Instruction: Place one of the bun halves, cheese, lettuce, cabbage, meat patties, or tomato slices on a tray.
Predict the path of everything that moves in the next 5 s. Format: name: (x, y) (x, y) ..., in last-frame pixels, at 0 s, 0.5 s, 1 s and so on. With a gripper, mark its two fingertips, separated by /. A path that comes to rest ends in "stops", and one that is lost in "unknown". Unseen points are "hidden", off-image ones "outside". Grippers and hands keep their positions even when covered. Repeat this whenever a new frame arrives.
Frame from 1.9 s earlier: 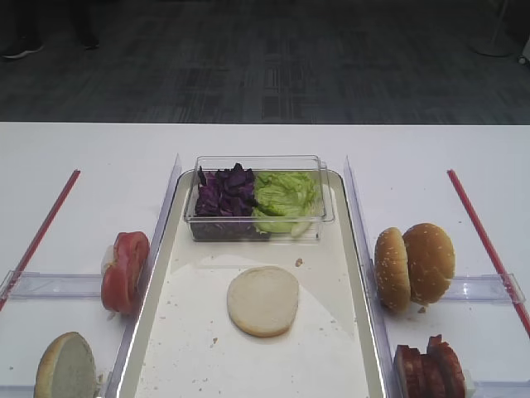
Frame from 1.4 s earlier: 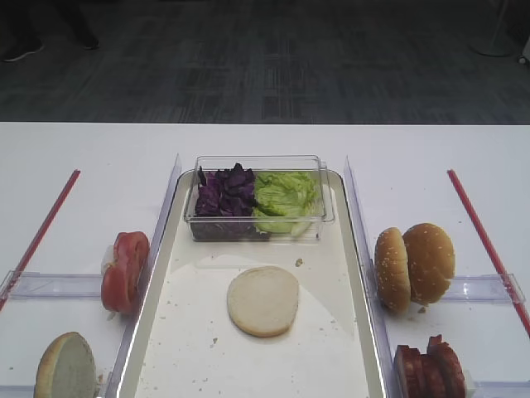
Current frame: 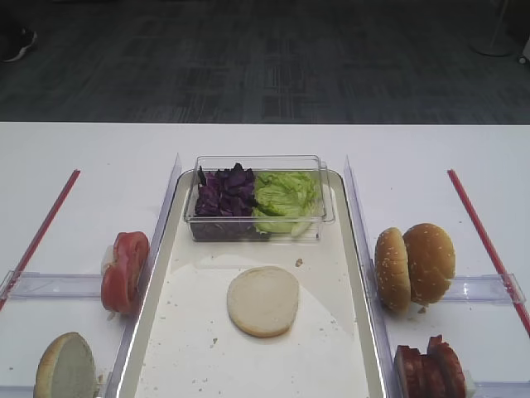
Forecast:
black robot gripper: outside outside outside (505, 204)/(528, 201) (482, 182)/(528, 177) (435, 172)/(491, 168) (384, 169)/(439, 167) (332, 165)/(388, 165) (265, 180)/(317, 178) (262, 185)/(313, 182) (266, 190)/(311, 187)

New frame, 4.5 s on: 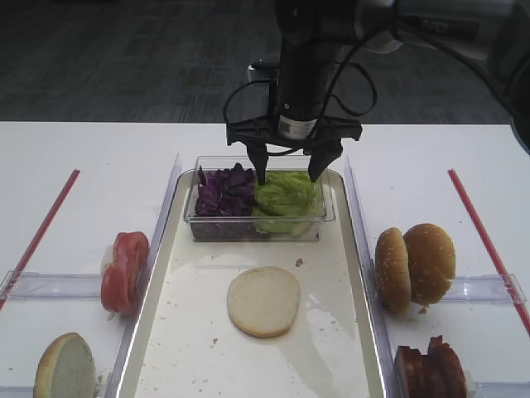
green lettuce leaf: (287, 197) (287, 197) (287, 197) (287, 198) (287, 198) (287, 198) (284, 193) (276, 168) (267, 145) (255, 150) (253, 208)
black robot gripper: (262, 185)/(313, 182) (266, 191)/(311, 188) (271, 196)/(310, 193) (278, 200)/(310, 197) (283, 198)/(305, 196) (287, 196)/(301, 194) (287, 189)/(294, 188) (281, 164)/(289, 162) (276, 140)/(284, 138) (264, 145)/(273, 142) (262, 198)/(270, 196)

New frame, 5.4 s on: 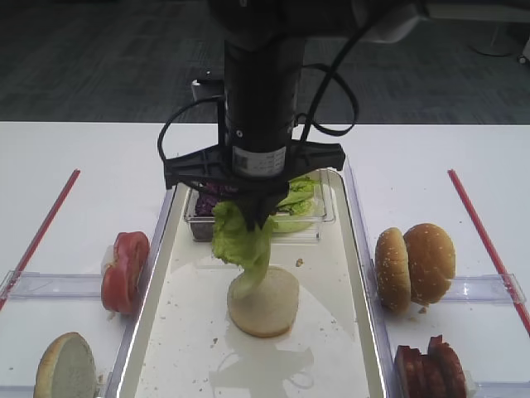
green lettuce leaf: (243, 244) (255, 271) (258, 290) (261, 294) stops
black robot gripper: (251, 231)/(260, 229) (263, 257)/(273, 255) (265, 276)/(274, 274) (264, 281)/(278, 278) (250, 278)/(286, 271) (233, 275)/(294, 262) (225, 254)/(298, 241) (267, 181)/(336, 179) (393, 143)/(459, 144) (449, 140)/(517, 143) (455, 166)/(526, 167)

